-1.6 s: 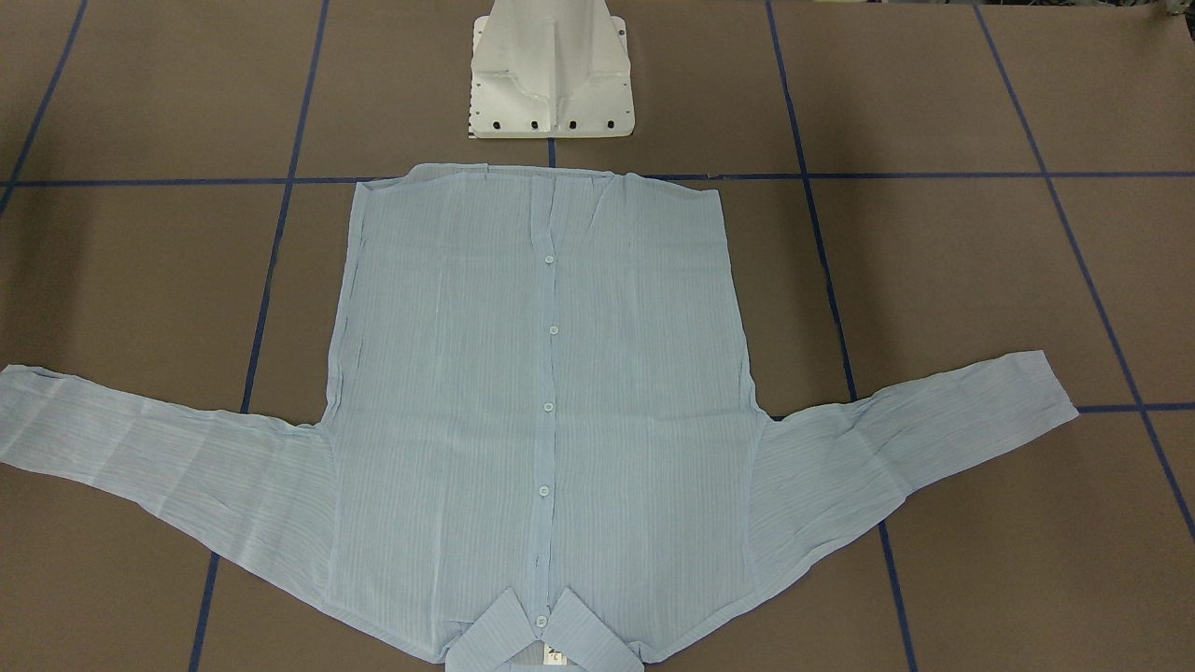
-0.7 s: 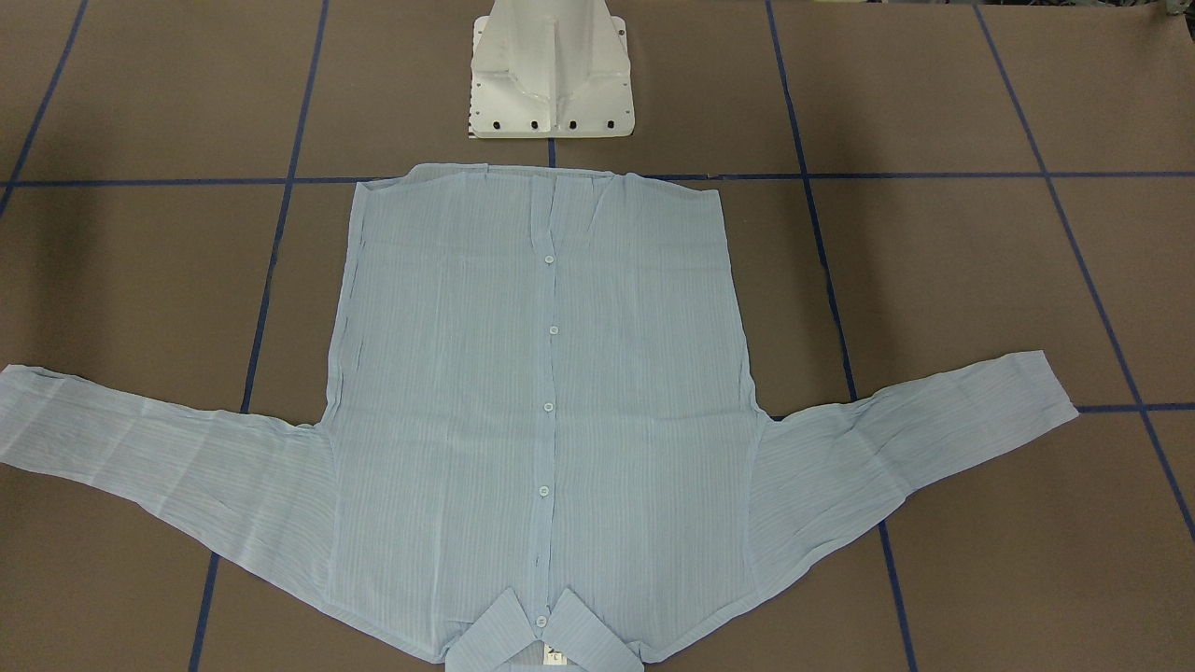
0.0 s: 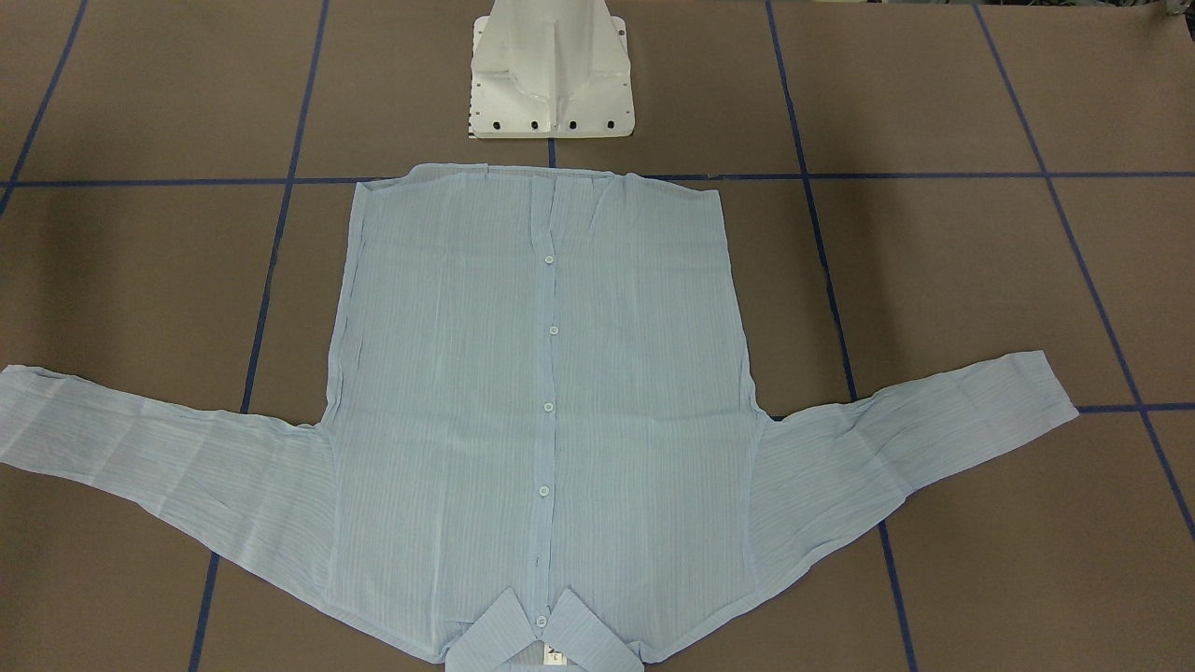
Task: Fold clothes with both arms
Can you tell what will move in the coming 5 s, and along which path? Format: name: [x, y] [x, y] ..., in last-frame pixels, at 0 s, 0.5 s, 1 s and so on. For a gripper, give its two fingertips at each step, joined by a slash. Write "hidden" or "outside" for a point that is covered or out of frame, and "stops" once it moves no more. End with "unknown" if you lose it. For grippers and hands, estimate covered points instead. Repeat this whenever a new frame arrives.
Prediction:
robot's right gripper: outside outside outside outside outside outside outside outside outside outside [142, 495]/[142, 495]

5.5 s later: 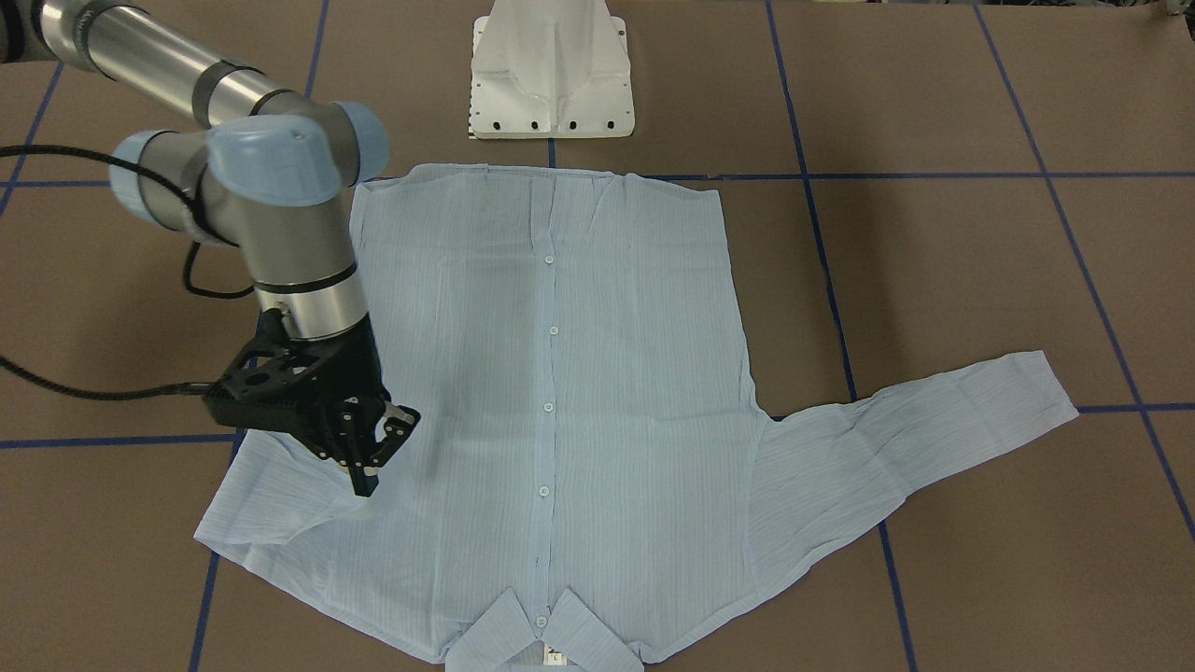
robot's left gripper: outside outside outside outside outside outside outside outside outside/[1148, 299] [1121, 336]/[1063, 328] [1084, 355]/[1040, 351]
robot's right gripper: [370, 490]/[370, 490] [525, 507]/[524, 507] [620, 476]/[619, 476] [686, 444]/[685, 444] [738, 424]/[735, 424] [733, 456]/[662, 440] [554, 525]/[453, 519] [232, 523]/[119, 543] [98, 463]/outside [86, 447]/outside [85, 445]/outside

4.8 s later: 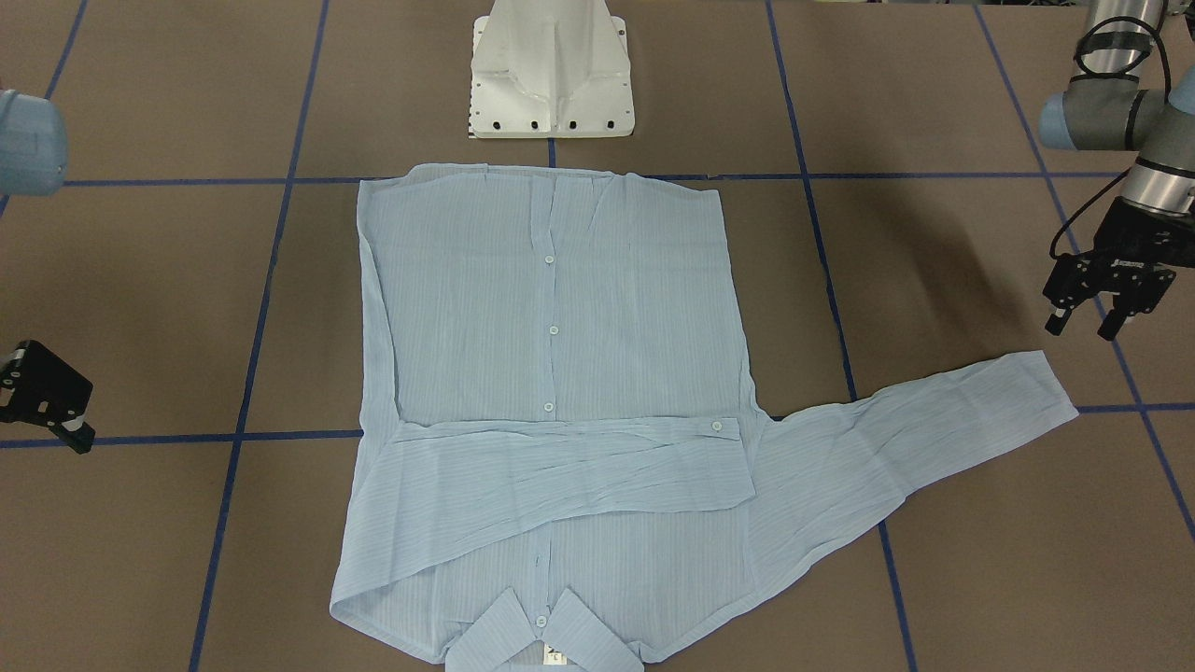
light blue button-up shirt: [599, 424] [599, 424] [599, 424] [599, 424] [598, 424] [591, 424] [579, 424] [572, 422] [564, 420] stops
robot's left gripper: [1098, 344]/[1046, 339] [1068, 360]/[1025, 356] [1051, 359]/[1013, 355] [1043, 360]/[1017, 357] [1019, 355]/[1019, 355] [950, 370]/[950, 370] [824, 411]/[823, 410] [666, 403]/[665, 402] [548, 417]/[547, 417] [492, 400]/[490, 399] [492, 379]/[440, 360]
robot's right gripper: [86, 445]/outside [85, 445]/outside [84, 439]/outside [84, 435]/outside [84, 435]/outside [84, 433]/outside [82, 429]/outside [81, 427]/outside [83, 426]/outside [85, 426]/outside [126, 416]/[23, 433]

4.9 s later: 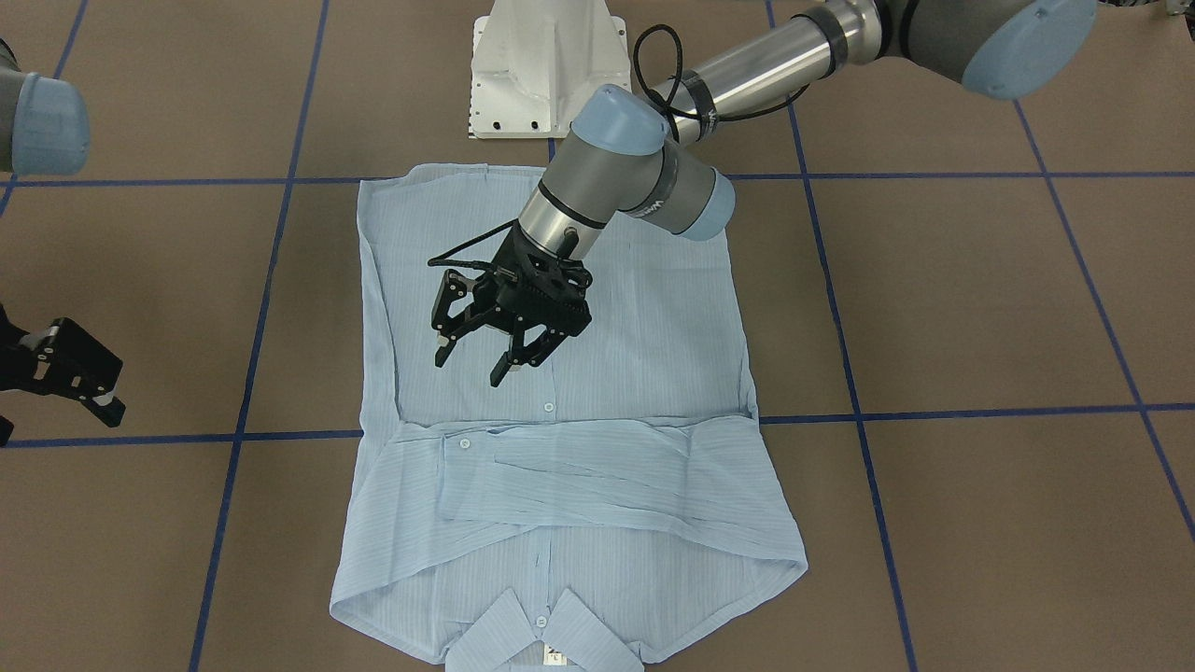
robot's left gripper: [487, 382]/[440, 364] [593, 326]/[522, 299] [724, 253]/[658, 231] [739, 203]/[683, 196] [725, 183]/[687, 184] [721, 186]/[691, 186] [719, 190]/[690, 191] [712, 196]/[698, 196] [714, 202]/[707, 203] stops
robot's right gripper: [115, 419]/[11, 437] [289, 355]/[201, 361] [402, 222]/[332, 225] [408, 176]/[344, 178] stops

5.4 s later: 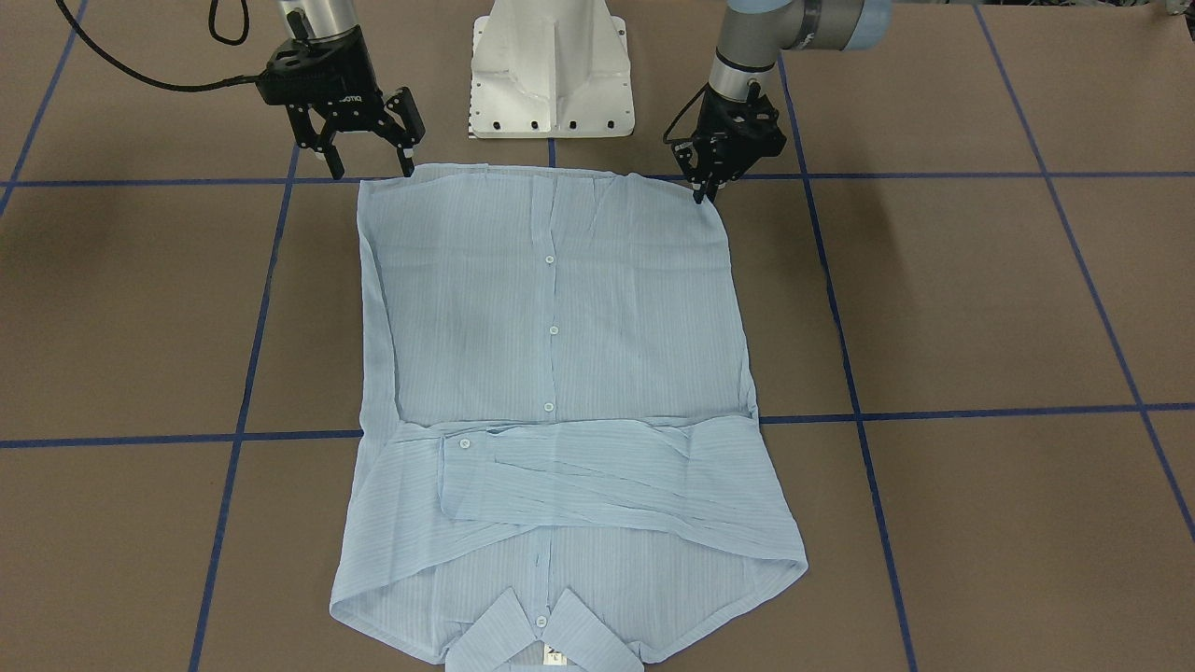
light blue button-up shirt: [558, 418] [558, 418] [558, 418] [558, 418] [558, 418] [558, 418] [558, 418] [554, 381] [548, 327] [550, 328] [554, 348]
robot's left gripper: [708, 205]/[693, 205] [696, 206]/[695, 206] [694, 206]/[694, 206] [692, 205]/[692, 205] [691, 205]/[690, 205] [688, 204]/[688, 204] [681, 202]/[681, 202] [675, 186]/[675, 186] [704, 91]/[704, 91] [720, 52]/[719, 52] [725, 178]/[724, 178]
robot's right gripper: [407, 176]/[343, 178] [406, 180]/[342, 182] [395, 190]/[335, 192] [379, 202]/[335, 203] [383, 196]/[349, 196] [380, 190]/[354, 190] [367, 191]/[365, 191] [363, 179]/[362, 179] [341, 72]/[340, 73] [339, 43]/[338, 43] [369, 127]/[368, 127]

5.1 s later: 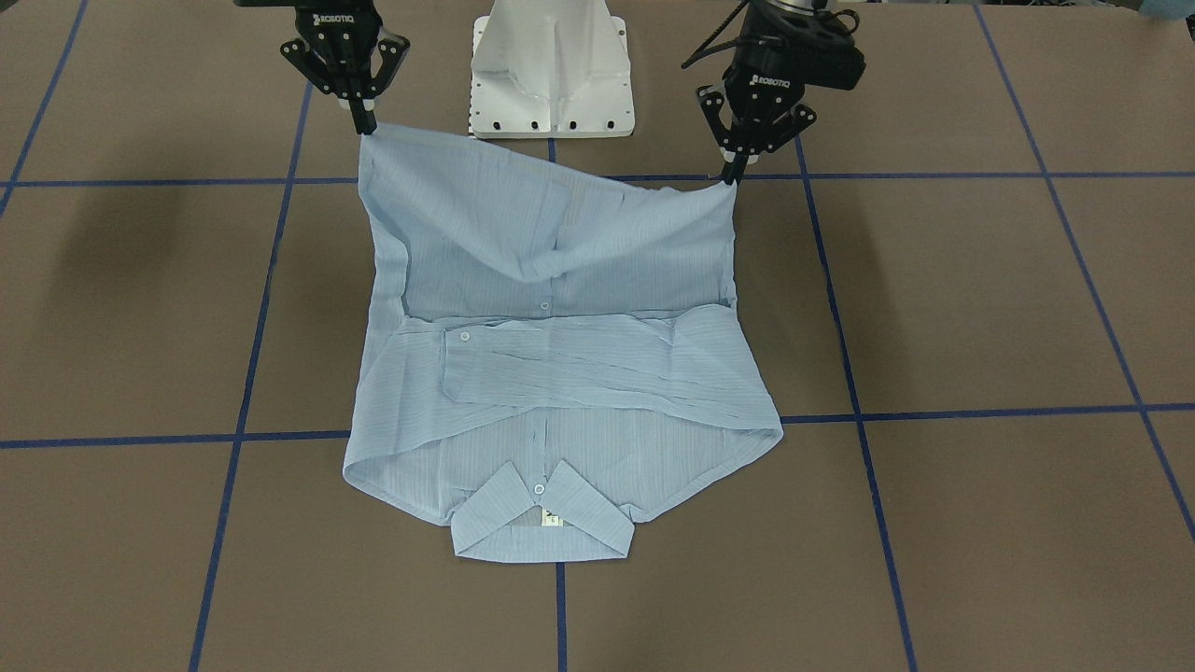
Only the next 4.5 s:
light blue button-up shirt: [555, 351] [557, 379] [558, 405] stops
robot's left gripper: [733, 190]/[733, 190] [760, 284]/[759, 284] [757, 409]/[757, 409] [773, 441]/[773, 441] [767, 442]/[767, 441] [770, 446]/[770, 445] [792, 449]/[778, 445] [813, 398]/[752, 378] [771, 309]/[712, 291] [741, 288]/[693, 277]
robot's right gripper: [368, 140]/[367, 140] [357, 262]/[356, 262] [349, 391]/[348, 391] [322, 445]/[321, 445] [316, 463]/[315, 463] [317, 463]/[316, 463] [330, 463]/[301, 462] [360, 446]/[283, 445] stops

